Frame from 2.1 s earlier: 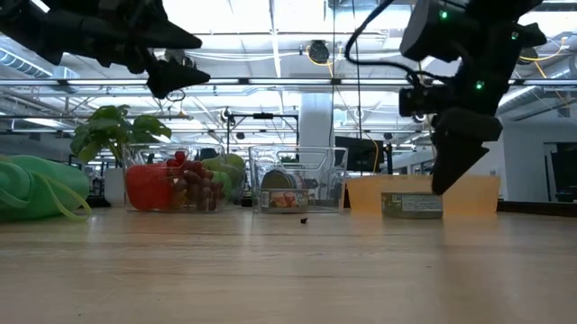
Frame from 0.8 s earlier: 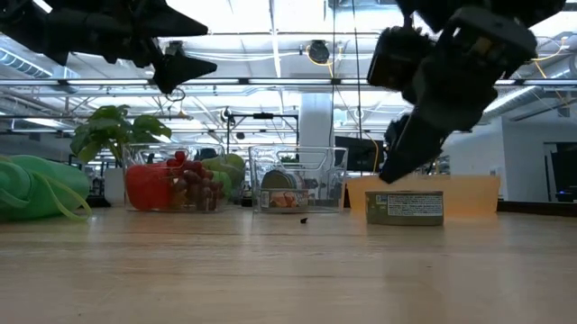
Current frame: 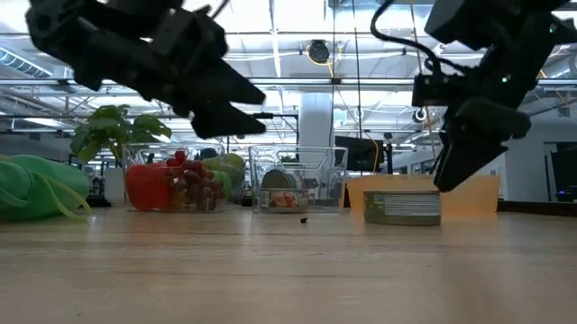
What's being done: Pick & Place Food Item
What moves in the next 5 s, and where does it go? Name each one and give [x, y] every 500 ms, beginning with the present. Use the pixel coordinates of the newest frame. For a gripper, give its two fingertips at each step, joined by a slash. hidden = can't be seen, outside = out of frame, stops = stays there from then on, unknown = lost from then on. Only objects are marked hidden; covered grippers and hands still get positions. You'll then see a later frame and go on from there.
olive green tuna can: [402, 208] [376, 207] [340, 207] [320, 208] [309, 208] stops
small black piece: [304, 221] [304, 221] [298, 220] [279, 220] [269, 220] stops
robot's left gripper: [264, 125]/[262, 94] [302, 157]/[312, 134] [310, 163]/[325, 136] [292, 181]/[314, 144] [248, 199]/[279, 182] [228, 207]/[265, 193] [208, 216]/[245, 207] [234, 195]/[269, 173] [242, 191]/[278, 168] [255, 196]/[293, 176] [232, 206]/[272, 192]
robot's right gripper: [427, 185]/[427, 182] [396, 188]/[395, 193] [367, 189]/[358, 199] [366, 150]/[347, 168] [375, 159]/[360, 173] [377, 162]/[361, 175] [376, 161]/[361, 174] [385, 172]/[368, 183] stops

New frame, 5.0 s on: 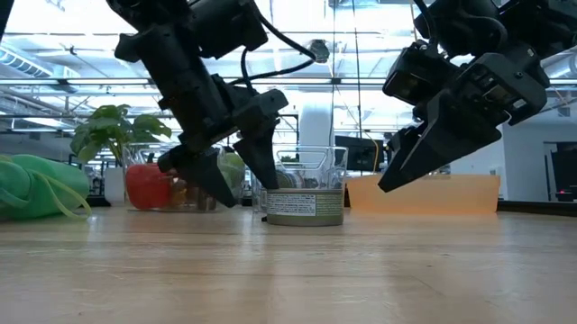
olive green tuna can: [305, 207] [294, 207] [278, 207] [251, 196] [224, 186] [223, 184] [248, 202] [261, 207] [270, 208] [262, 180] [255, 152]
small black piece: [265, 220] hidden hidden hidden [225, 218] [225, 218] hidden hidden [225, 218] stops
robot's left gripper: [232, 206]/[272, 192] [201, 216]/[243, 206] [185, 213]/[229, 204] [161, 198]/[200, 198] [143, 207]/[183, 210] [129, 205]/[167, 215] [134, 211]/[172, 220] [192, 211]/[226, 206] [204, 212]/[238, 205] [196, 220]/[225, 217] [212, 166]/[237, 153]
robot's right gripper: [383, 170]/[367, 182] [383, 170]/[367, 182] [383, 170]/[367, 182] [384, 171]/[368, 183] [383, 170]/[367, 182] [369, 152]/[354, 166] [303, 205]/[302, 206] [291, 218]/[288, 216] [270, 208]/[271, 208] [244, 205]/[246, 206] [245, 188]/[244, 190]

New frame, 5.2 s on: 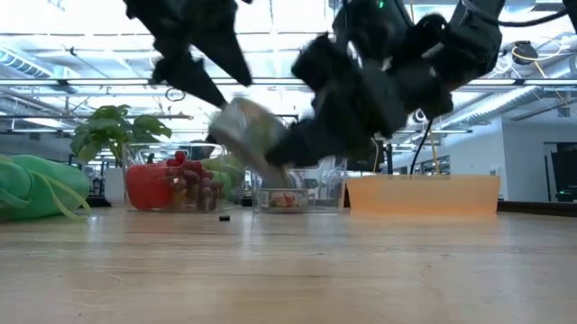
olive green tuna can: [252, 140] [273, 89] [289, 112] [281, 156] [282, 165] [283, 173] [283, 178] stops
blue and red labelled can: hidden hidden hidden hidden hidden hidden hidden hidden [0, 205] [92, 204] [203, 203]
robot's left gripper: [227, 110]/[252, 87] [216, 66]/[234, 43] [203, 71]/[221, 60] [198, 69]/[217, 59] [198, 69]/[217, 59] [197, 69]/[216, 58] [121, 72]/[113, 13] outside outside [68, 189]/[73, 157] [140, 171]/[162, 158]
robot's right gripper: [247, 153]/[243, 163] [267, 71]/[267, 85] [286, 102]/[290, 106] [287, 165]/[288, 164] [288, 166]/[288, 166] [301, 128]/[303, 127] [360, 30]/[353, 55] outside/[363, 33] outside/[368, 21] stops

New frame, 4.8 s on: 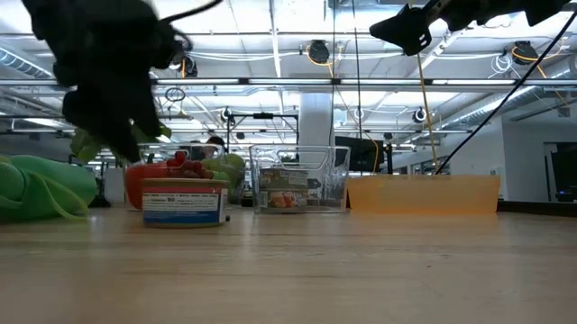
blue and red labelled can: [185, 202] [230, 203] [267, 205] [267, 205] [277, 205] [328, 205] [367, 200] [389, 191] [410, 181] [394, 183] [379, 185]
robot's left gripper: [138, 162]/[155, 136] [187, 201]/[209, 185] [298, 192]/[318, 160] [274, 137]/[288, 102] [189, 150]/[208, 134] [230, 191]/[250, 182] [254, 186]/[271, 175] [268, 175]/[285, 164] [266, 178]/[283, 167] [267, 177]/[285, 166] [270, 174]/[286, 165]
robot's right gripper: outside/[368, 21] outside/[367, 24] [382, 13]/[358, 56] [344, 53]/[338, 88] [287, 145]/[305, 157] [339, 179]/[360, 176] [387, 167]/[406, 168] [374, 183]/[397, 188] [408, 200]/[433, 192] [416, 202]/[438, 191] [421, 156]/[444, 153]

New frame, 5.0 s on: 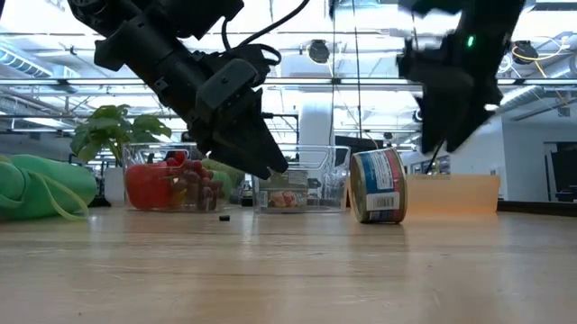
blue and red labelled can: [379, 185] [379, 185] [372, 187] [358, 187] [358, 187] [352, 133] [336, 92] [310, 91] [284, 91] [275, 107] [278, 133]
robot's left gripper: [270, 174]/[286, 165] [274, 177]/[287, 168] [277, 175]/[289, 167] [278, 175]/[289, 169] [277, 176]/[290, 171] [272, 154]/[284, 146] [302, 70]/[307, 49] [303, 71]/[308, 50] [284, 65]/[290, 63] [281, 126]/[287, 132] [278, 134]/[286, 148]
robot's right gripper: [421, 156]/[444, 153] [361, 137]/[391, 158] [352, 173]/[388, 179] [357, 178]/[391, 178] [343, 178]/[368, 178] [347, 133]/[357, 134] [331, 74]/[336, 77] [308, 45]/[312, 53] [325, 55]/[329, 66] [348, 43]/[352, 57] [350, 65]/[355, 74]

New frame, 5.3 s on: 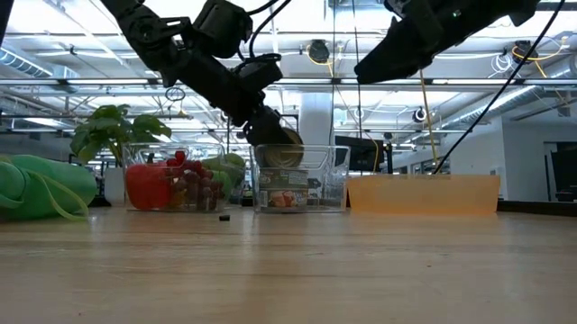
blue and red labelled can: [279, 149] [290, 144] [291, 143] [287, 148] [288, 147] [288, 147] [282, 147] [285, 148] [287, 153] stops
robot's left gripper: [278, 133]/[289, 149] [287, 131]/[294, 146] [289, 127]/[294, 139] [267, 136]/[272, 150] [258, 111]/[270, 117] [255, 81]/[265, 83] [250, 78]/[259, 79] [245, 87]/[254, 89] [244, 88]/[253, 89] [242, 85]/[250, 82] [197, 60]/[198, 38]
robot's right gripper: [351, 66]/[355, 75] [351, 66]/[355, 75] [350, 66]/[356, 75] [351, 66]/[356, 77] [331, 101]/[341, 105] [290, 123]/[307, 127] [265, 138]/[293, 137] [268, 141]/[295, 140] [282, 121]/[291, 116] [289, 111]/[289, 111] [330, 81]/[330, 81]

